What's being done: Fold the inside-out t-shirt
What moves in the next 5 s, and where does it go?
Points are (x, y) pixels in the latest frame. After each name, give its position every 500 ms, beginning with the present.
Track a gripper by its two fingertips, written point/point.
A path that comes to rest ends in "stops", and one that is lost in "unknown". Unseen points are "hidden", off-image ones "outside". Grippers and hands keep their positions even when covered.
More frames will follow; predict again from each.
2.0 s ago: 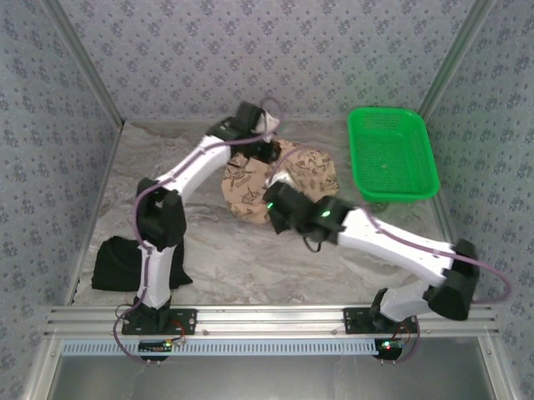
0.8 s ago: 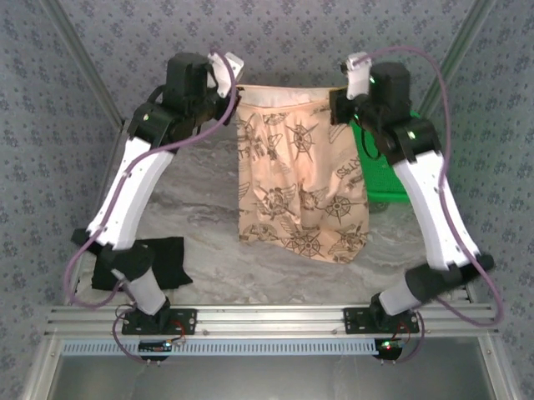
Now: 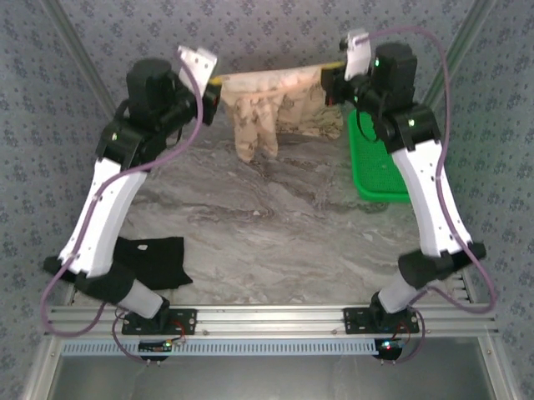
peach printed t-shirt: (279, 105) (280, 167) (280, 180) (277, 192) (276, 195) (275, 198) (273, 202) stops
robot's left gripper: (216, 82)/(217, 82) (216, 225)/(230, 230) (217, 199)/(233, 199) (231, 201)/(244, 200) (248, 215)/(259, 215) (259, 218)/(259, 218) (252, 227)/(254, 228) (255, 226)/(256, 226) (254, 223)/(254, 223) (248, 223)/(254, 224) (262, 235)/(268, 236)
robot's right gripper: (323, 70)/(324, 70) (291, 241)/(302, 231) (269, 225)/(280, 219) (247, 275)/(252, 268) (273, 219)/(283, 215) (284, 212)/(285, 212) (299, 214)/(305, 213) (273, 221)/(274, 221) (288, 214)/(291, 213) (279, 219)/(285, 217) (277, 222)/(286, 219)

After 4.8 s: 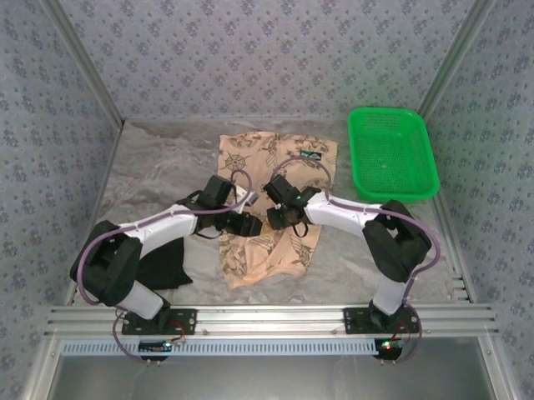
robot's left gripper: (258, 229)/(263, 230) (256, 237)/(259, 237) (240, 225)/(244, 226) (271, 222)/(279, 228) (276, 231)/(276, 231) (260, 233)/(260, 233) (251, 234)/(256, 239) (235, 220)/(242, 224) (224, 209)/(234, 207) (222, 247)/(232, 245) (225, 246)/(226, 246)
robot's right gripper: (275, 221)/(283, 218) (279, 223)/(280, 223) (287, 221)/(287, 221) (286, 218)/(286, 218) (291, 214)/(291, 214) (296, 219)/(302, 219) (273, 232)/(282, 228) (258, 237)/(258, 237) (231, 259)/(235, 253) (251, 245)/(259, 237) (256, 238)/(256, 238)

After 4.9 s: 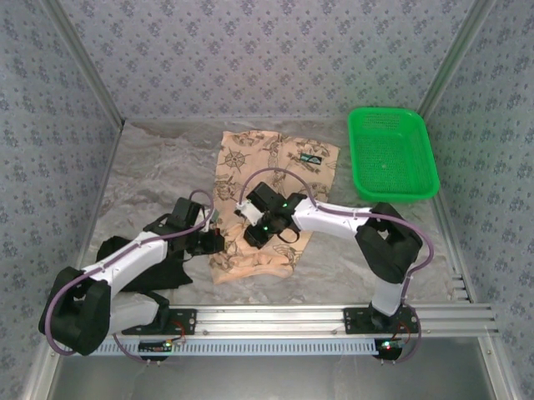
robot's left gripper: (224, 246)/(224, 246) (242, 230)/(243, 230) (248, 229)/(248, 229) (237, 252)/(238, 252) (244, 255)/(244, 255) (244, 254)/(244, 254) (243, 251)/(243, 251) (246, 248)/(251, 250) (236, 244)/(244, 246) (238, 242)/(247, 244) (245, 240)/(245, 240)
robot's right gripper: (248, 241)/(250, 239) (279, 229)/(286, 223) (258, 234)/(259, 233) (274, 256)/(282, 250) (253, 249)/(262, 240) (246, 249)/(256, 238) (276, 235)/(286, 230) (267, 231)/(277, 223) (251, 250)/(259, 241) (251, 234)/(251, 233) (255, 204)/(262, 199)

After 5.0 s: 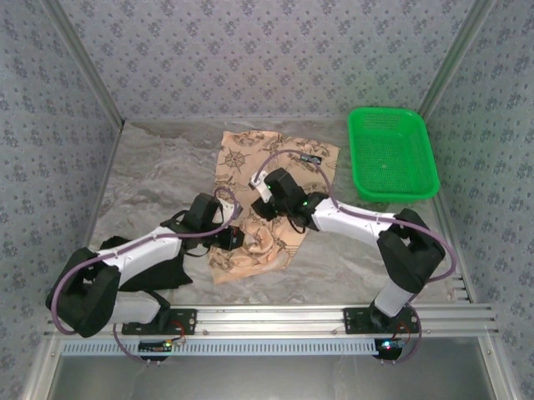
peach printed t-shirt: (269, 200) (269, 200) (269, 200) (269, 200) (269, 200) (269, 200) (269, 200) (269, 200) (269, 200) (269, 200) (264, 213)
robot's left gripper: (244, 240)/(245, 240) (244, 242)/(244, 242) (244, 244)/(244, 244) (250, 245)/(251, 245) (245, 243)/(252, 244) (246, 234)/(253, 235) (256, 228)/(256, 228) (256, 232)/(256, 232) (253, 228)/(253, 227) (243, 233)/(243, 233) (240, 233)/(243, 233)
robot's right gripper: (255, 205)/(261, 199) (250, 237)/(260, 226) (251, 216)/(264, 208) (267, 210)/(282, 205) (267, 226)/(282, 223) (265, 222)/(279, 221) (272, 215)/(287, 214) (263, 218)/(276, 218) (271, 219)/(271, 219) (262, 235)/(262, 235) (246, 241)/(248, 239)

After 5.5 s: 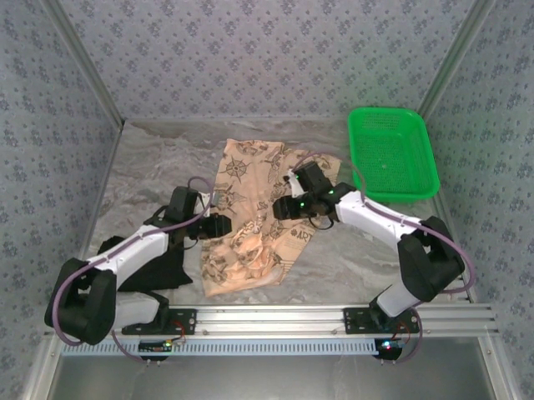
robot's left gripper: (227, 228)/(233, 227) (225, 210)/(236, 209) (240, 186)/(250, 184) (238, 189)/(248, 189) (223, 190)/(234, 190) (216, 186)/(226, 185) (211, 187)/(223, 186) (208, 189)/(220, 188) (206, 203)/(217, 202) (222, 221)/(232, 221) (200, 220)/(212, 217)
robot's right gripper: (275, 213)/(286, 211) (292, 223)/(304, 223) (277, 240)/(287, 238) (309, 226)/(321, 228) (306, 202)/(318, 203) (304, 190)/(316, 190) (288, 193)/(301, 190) (251, 254)/(256, 247) (254, 236)/(260, 230) (256, 224)/(266, 214) (240, 239)/(248, 227)

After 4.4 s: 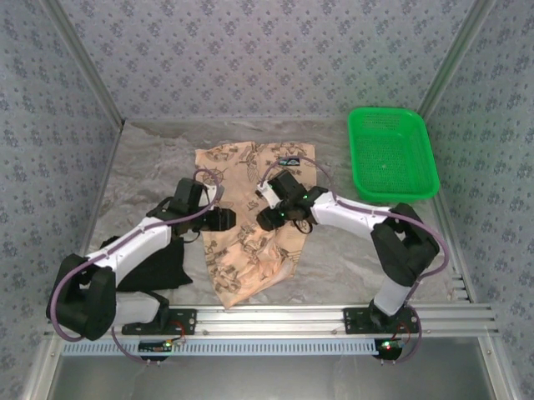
robot's left gripper: (224, 219)/(235, 219) (202, 218)/(213, 215) (198, 221)/(210, 219) (201, 219)/(213, 216) (208, 214)/(219, 211) (212, 189)/(223, 187) (240, 202)/(251, 201) (250, 218)/(263, 217) (263, 222)/(267, 226) (248, 237)/(264, 250) (225, 229)/(243, 226)
robot's right gripper: (262, 221)/(272, 213) (235, 238)/(243, 225) (249, 228)/(250, 228) (258, 205)/(260, 204) (281, 186)/(301, 181) (293, 177)/(312, 174) (294, 172)/(313, 170) (287, 168)/(305, 167) (282, 171)/(300, 171) (276, 199)/(294, 199) (269, 245)/(280, 241)

